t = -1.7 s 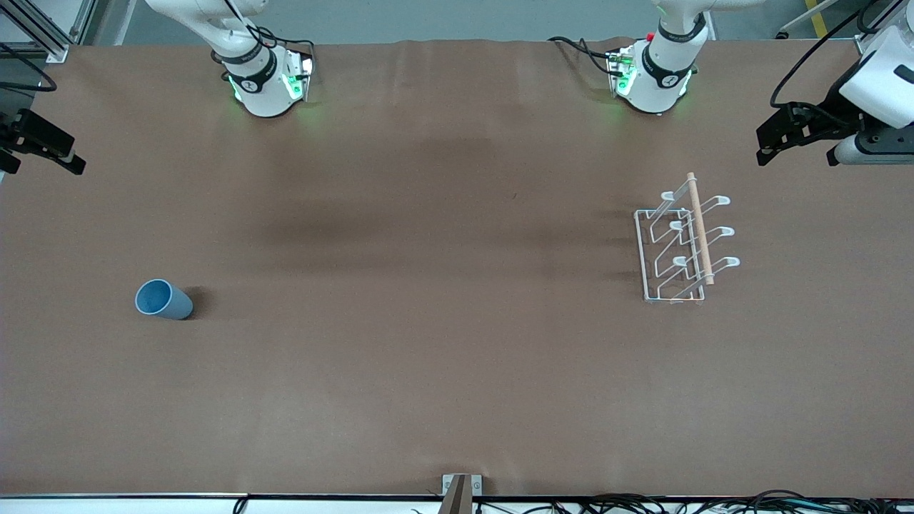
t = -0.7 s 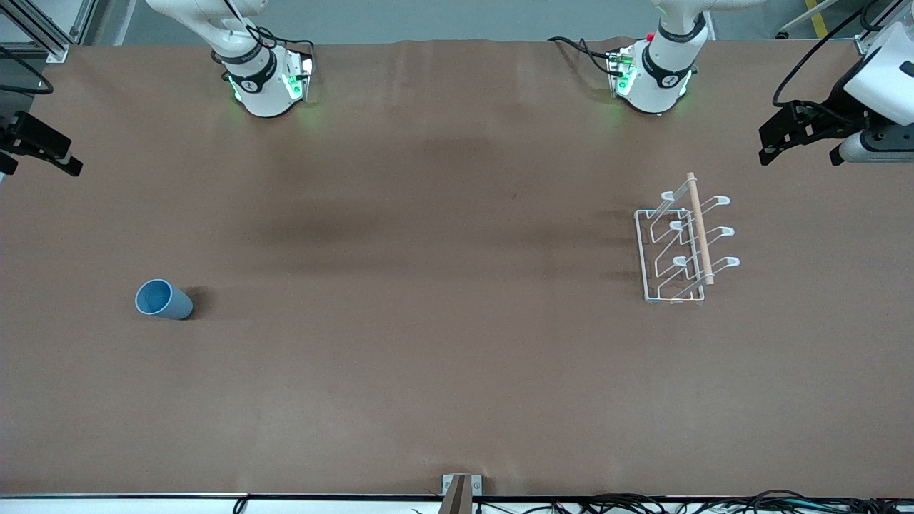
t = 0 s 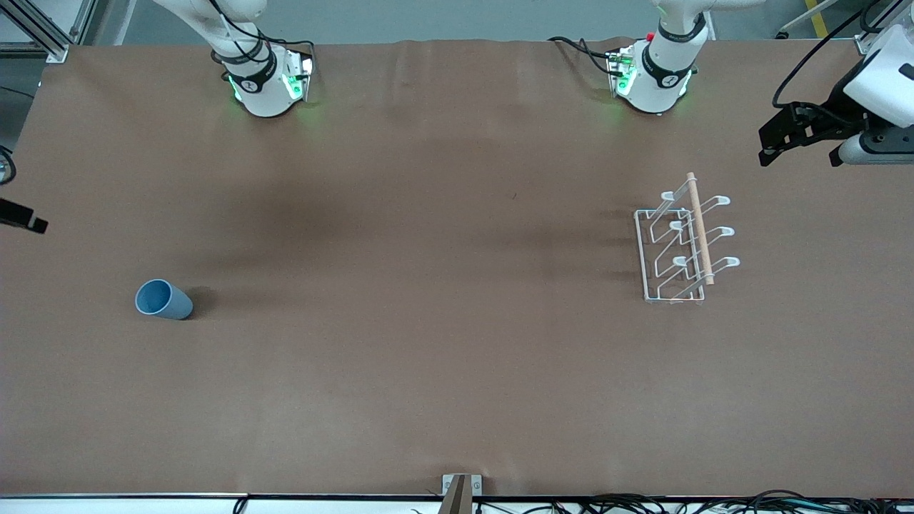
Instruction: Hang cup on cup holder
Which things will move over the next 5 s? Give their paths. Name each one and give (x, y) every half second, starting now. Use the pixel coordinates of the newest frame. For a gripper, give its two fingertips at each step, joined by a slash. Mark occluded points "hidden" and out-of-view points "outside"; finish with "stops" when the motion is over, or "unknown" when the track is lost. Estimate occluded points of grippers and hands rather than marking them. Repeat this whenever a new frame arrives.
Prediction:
blue cup: (163, 298) (163, 298) (163, 298) (163, 298) (168, 293) (180, 282) (191, 271) (267, 237) (323, 203) (354, 169) (373, 160)
robot's left gripper: (765, 161)/(830, 161) (765, 161)/(830, 161) (765, 161)/(830, 161) (764, 162)/(829, 162) (763, 163)/(828, 163) (763, 163)/(828, 163) (763, 163)/(827, 163) (746, 161)/(811, 163) (634, 135)/(695, 153) (547, 136)/(602, 163) (455, 101)/(500, 137)
robot's right gripper: outside/(43, 227) (67, 262)/(108, 267) (107, 287)/(143, 291) (127, 292)/(158, 295) (146, 292)/(157, 293) (143, 295)/(145, 295) (171, 271)/(173, 271) (255, 239)/(257, 238) (318, 209)/(319, 208) (342, 176)/(343, 175) (363, 166)/(364, 165)

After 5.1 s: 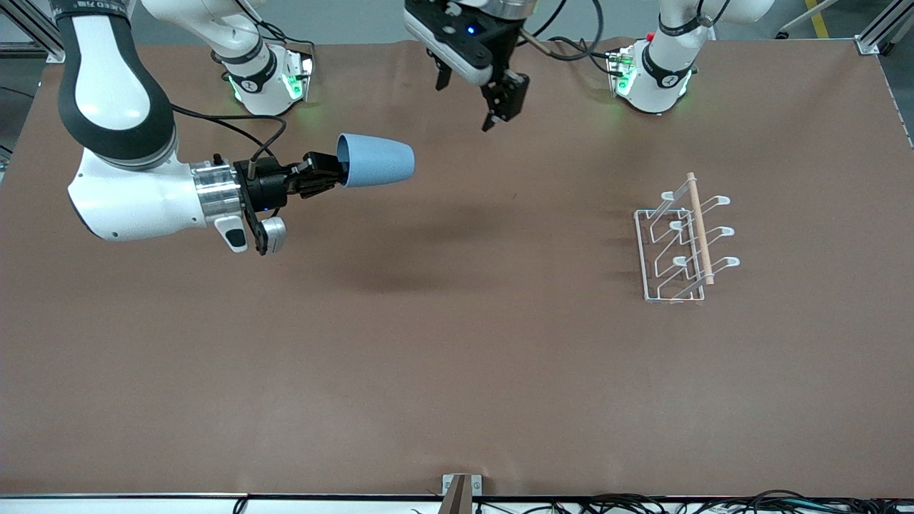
blue cup: (376, 160) (378, 160) (378, 160) (377, 160) (381, 166) (437, 190) (535, 218) (627, 243) (683, 250) (701, 247) (696, 251)
robot's left gripper: (441, 90)/(483, 127) (395, 105)/(424, 147) (382, 130)/(405, 173) (377, 148)/(395, 188) (377, 157)/(391, 190) (433, 174)/(450, 206) (552, 202)/(572, 229) (644, 230)/(658, 261) (698, 234)/(706, 266) (719, 233)/(725, 265) (714, 237)/(718, 269)
robot's right gripper: (363, 167)/(364, 166) (365, 167)/(366, 166) (366, 166)/(366, 165) (367, 165)/(367, 164) (366, 169)/(366, 168) (341, 183)/(352, 170) (240, 229)/(267, 221) (136, 248)/(182, 239) (14, 227)/(79, 219) outside/(56, 179) (29, 172)/(90, 172)

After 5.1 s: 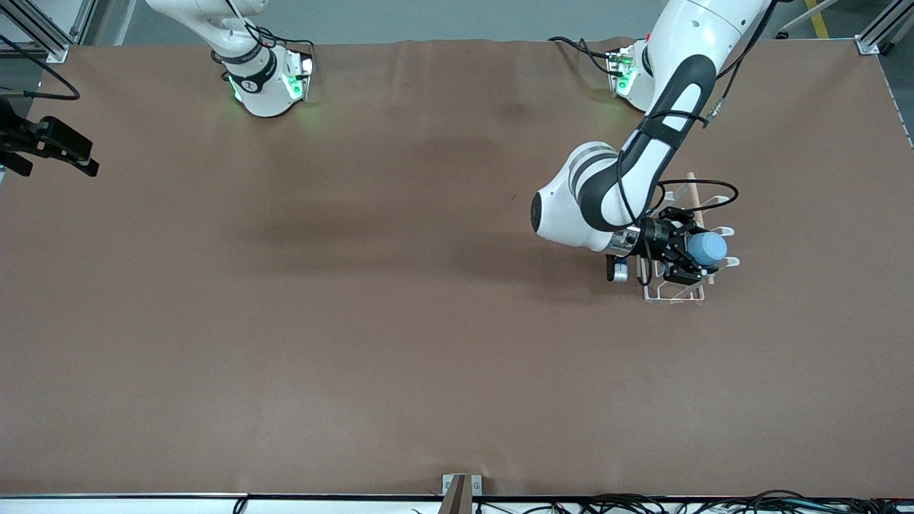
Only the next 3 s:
blue cup: (695, 251) (694, 255) (676, 264) (663, 270) stops
robot's left gripper: (714, 237)/(719, 269) (715, 242)/(719, 274) (711, 239)/(715, 280) (691, 236)/(706, 277) (673, 229)/(720, 257) (665, 214)/(724, 227) (742, 188)/(805, 192)

